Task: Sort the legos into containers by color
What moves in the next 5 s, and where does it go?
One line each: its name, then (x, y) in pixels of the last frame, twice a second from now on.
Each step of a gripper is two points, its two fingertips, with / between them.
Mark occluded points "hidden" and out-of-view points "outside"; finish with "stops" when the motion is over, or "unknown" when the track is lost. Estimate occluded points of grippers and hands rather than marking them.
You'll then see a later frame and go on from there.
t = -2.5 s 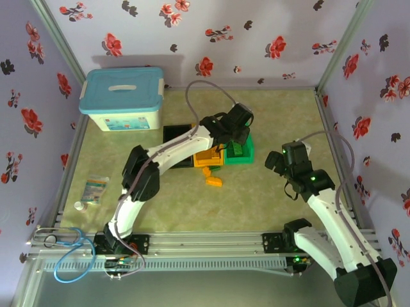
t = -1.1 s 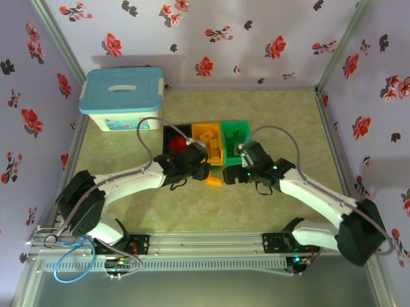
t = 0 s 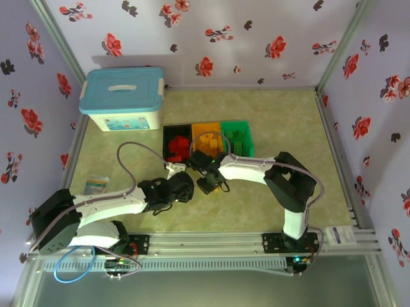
long yellow lego brick: (214, 186) hidden hidden hidden (206, 153) hidden hidden hidden (206, 152) stops
robot's left gripper: (176, 185)/(190, 187) (176, 185)/(189, 187) (177, 185)/(190, 187) (178, 186)/(191, 188) (184, 181)/(199, 184) (195, 173)/(210, 175) (203, 168)/(216, 170) (205, 170)/(212, 172) (204, 132)/(211, 133) (205, 128)/(212, 130) (203, 128)/(216, 132)
robot's right gripper: (207, 187)/(214, 181) (208, 178)/(212, 175) (204, 131)/(209, 130) (202, 142)/(215, 138) (209, 127)/(230, 123) (227, 160)/(248, 157) (233, 163)/(254, 162) (235, 160)/(256, 160) (239, 159)/(259, 160) (240, 161)/(261, 162) (240, 162)/(261, 163)

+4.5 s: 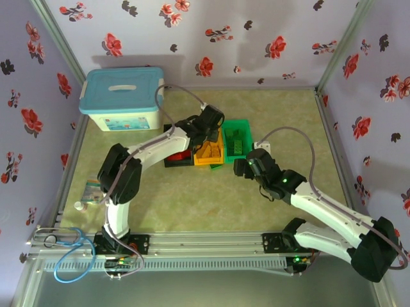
green lego brick: (217, 166) (217, 166) (217, 166) hidden (216, 166) hidden hidden hidden hidden hidden (232, 129)
robot's left gripper: (205, 128)/(212, 129) (203, 129)/(216, 132) (186, 125)/(202, 129) (167, 165)/(182, 167) (161, 171)/(175, 172) (161, 172)/(175, 173) (161, 172)/(176, 173) (164, 172)/(179, 174) (166, 171)/(180, 173) (166, 171)/(181, 173) (144, 161)/(165, 161)
robot's right gripper: (240, 161)/(261, 162) (240, 162)/(261, 163) (232, 167)/(253, 167) (214, 171)/(234, 169) (205, 161)/(224, 159) (210, 165)/(220, 164) (218, 133)/(229, 132) (231, 125)/(241, 125) (219, 124)/(242, 122) (232, 135)/(255, 133) (277, 141)/(305, 146)

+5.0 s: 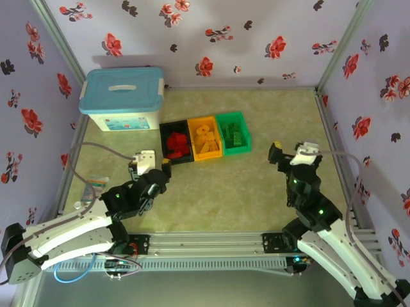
robot's left gripper: (142, 160)/(164, 160) (112, 160)/(140, 154) (101, 165)/(127, 158) (107, 167)/(131, 163) (108, 166)/(132, 163) (110, 160)/(134, 158) (120, 147)/(142, 146) (109, 143)/(131, 140) (83, 168)/(104, 154) (111, 149)/(133, 146) (117, 147)/(140, 147)
robot's right gripper: (279, 142)/(306, 147) (297, 153)/(323, 164) (288, 167)/(313, 175) (285, 166)/(310, 173) (285, 164)/(310, 170) (283, 155)/(306, 162) (283, 144)/(305, 151) (284, 141)/(306, 149) (281, 140)/(304, 147) (283, 139)/(306, 145) (278, 143)/(300, 149)

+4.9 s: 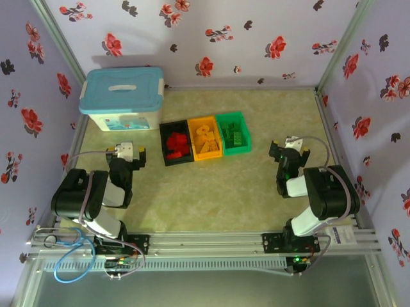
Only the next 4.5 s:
robot's left gripper: (116, 147)/(139, 147) (108, 137)/(131, 135) (111, 141)/(133, 139) stops

